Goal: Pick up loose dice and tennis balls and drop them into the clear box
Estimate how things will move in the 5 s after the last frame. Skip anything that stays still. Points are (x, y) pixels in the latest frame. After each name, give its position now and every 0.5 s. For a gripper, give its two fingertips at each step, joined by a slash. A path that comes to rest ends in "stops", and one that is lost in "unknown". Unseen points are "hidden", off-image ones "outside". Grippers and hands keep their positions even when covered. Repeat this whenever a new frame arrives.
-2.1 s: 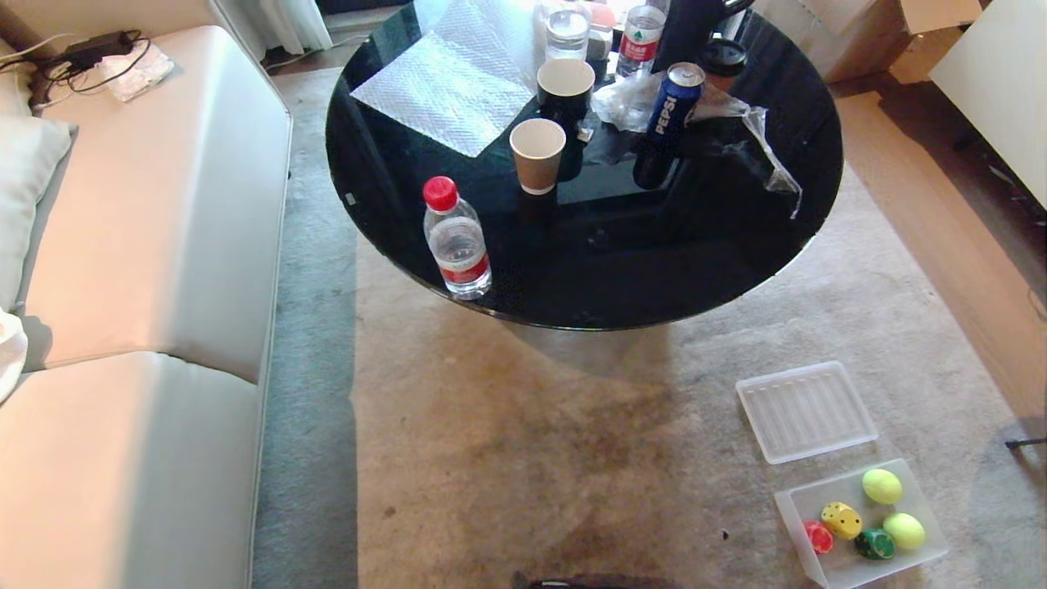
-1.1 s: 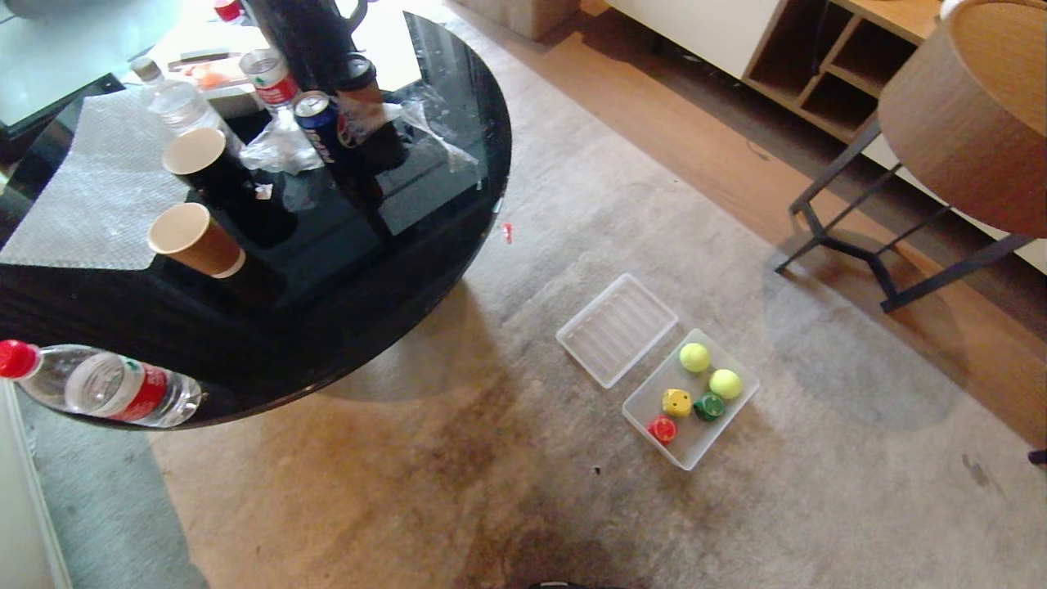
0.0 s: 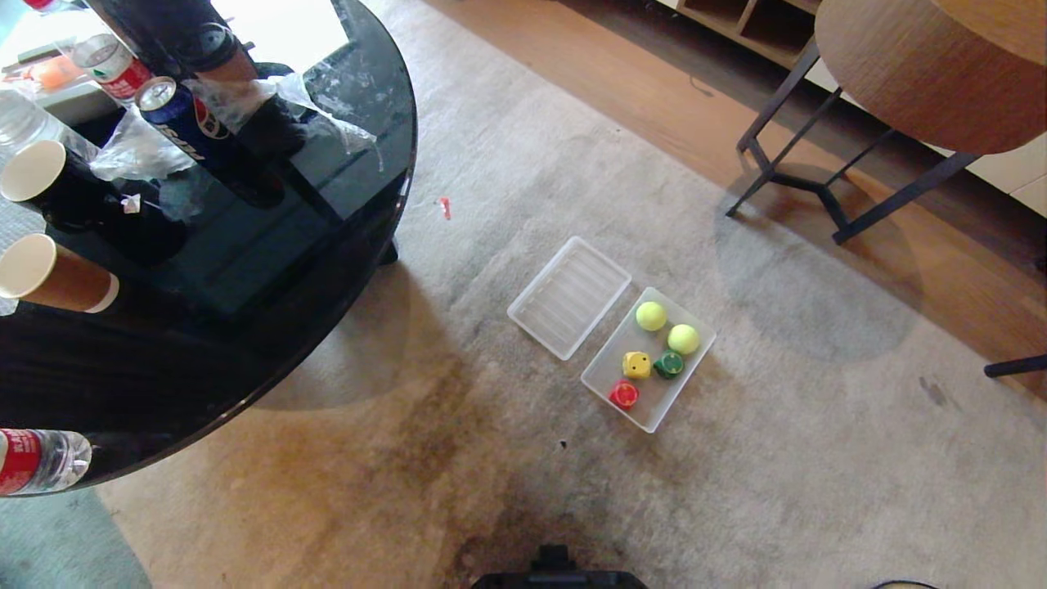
robot's right gripper: outside outside outside outside outside outside outside outside outside outside (1000, 426)/outside

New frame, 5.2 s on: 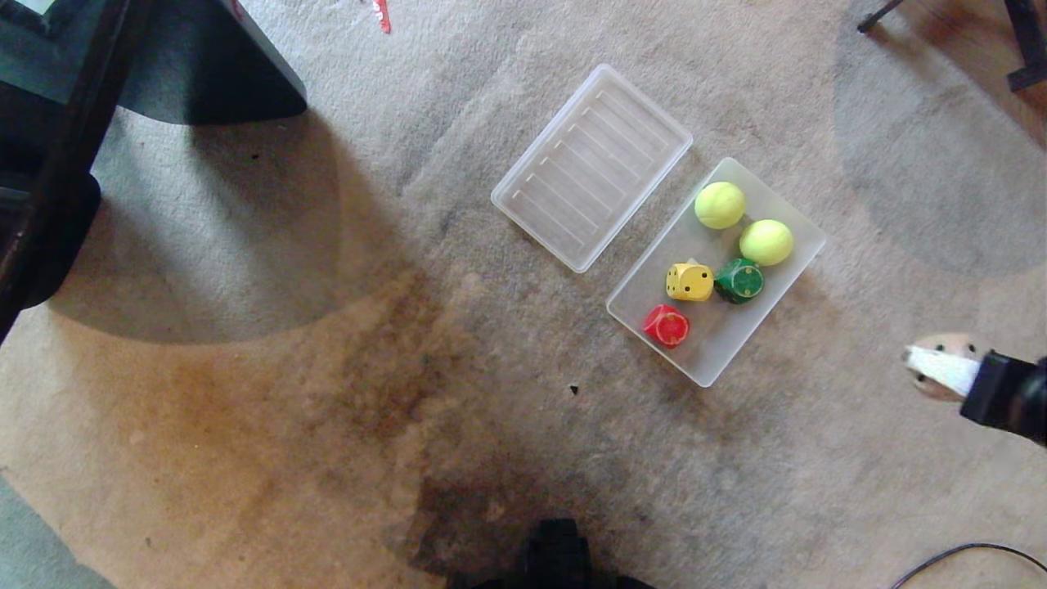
wooden die with black pips: (947, 366) (853, 303) (759, 240) (709, 249) (699, 249) (699, 249) (699, 249) (699, 249) (699, 249) (699, 249) (711, 255)
robot's right gripper: (914, 357)/(961, 367) (802, 223)/(832, 235) (742, 228)/(765, 241) (729, 214)/(762, 234) (751, 243)/(790, 262) (857, 347)/(858, 347) (963, 474)/(964, 474) outside outside stops

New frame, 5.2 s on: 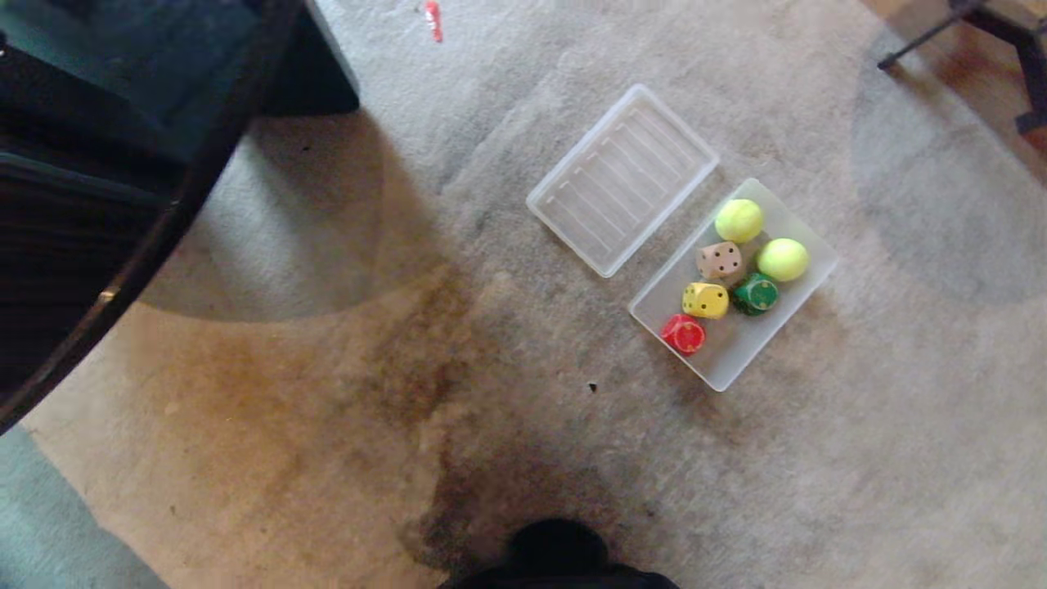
wooden die with black pips: (720, 260) (777, 283) (775, 281) (775, 281) (776, 281) (780, 277) (789, 270) (777, 283) (758, 303) (738, 323) (732, 332)

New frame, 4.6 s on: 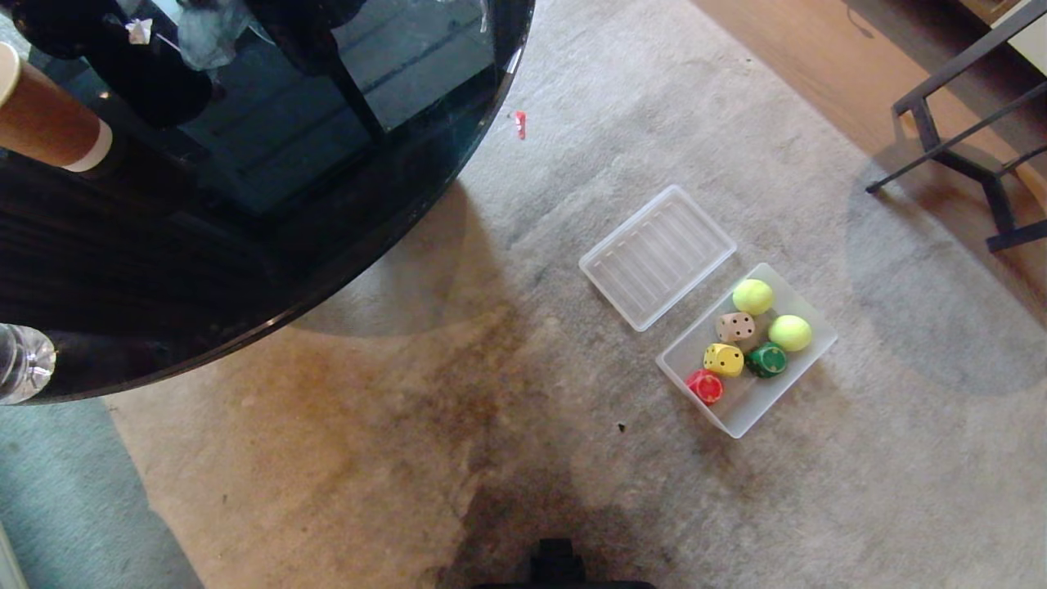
wooden die with black pips: (735, 327) (732, 334) (729, 340) (726, 345) (726, 345) (726, 345) (727, 350) (732, 386) (737, 402) (742, 396) (752, 378)

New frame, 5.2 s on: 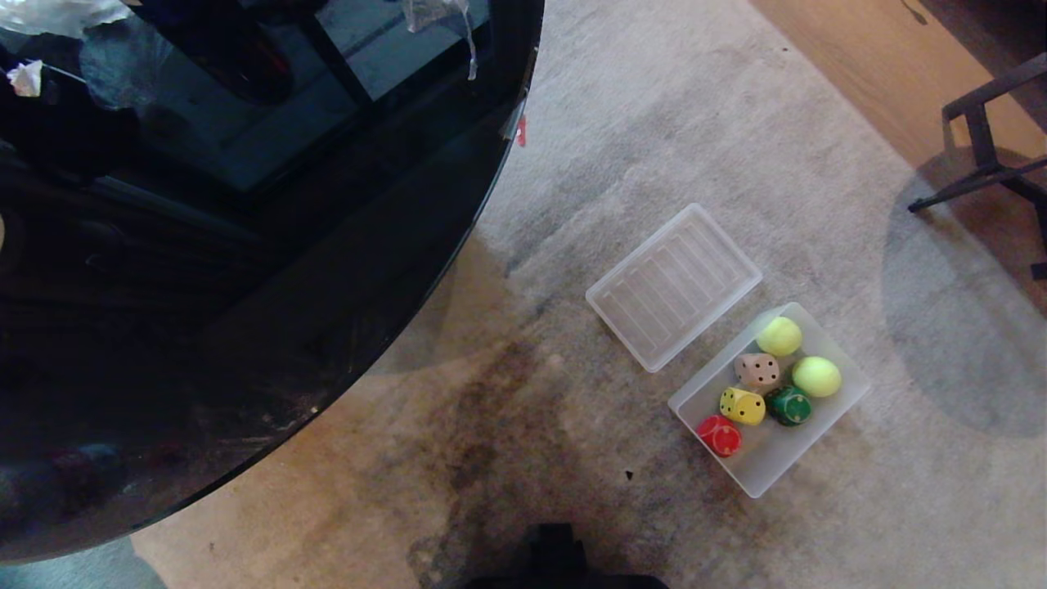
wooden die with black pips: (756, 371) (771, 357) stops
robot's right gripper: outside outside outside outside outside (916, 328)/(918, 329) (842, 249)/(843, 249) (807, 232)/(830, 241) (781, 231)/(818, 243) (772, 232)/(814, 246) (765, 224)/(807, 238)

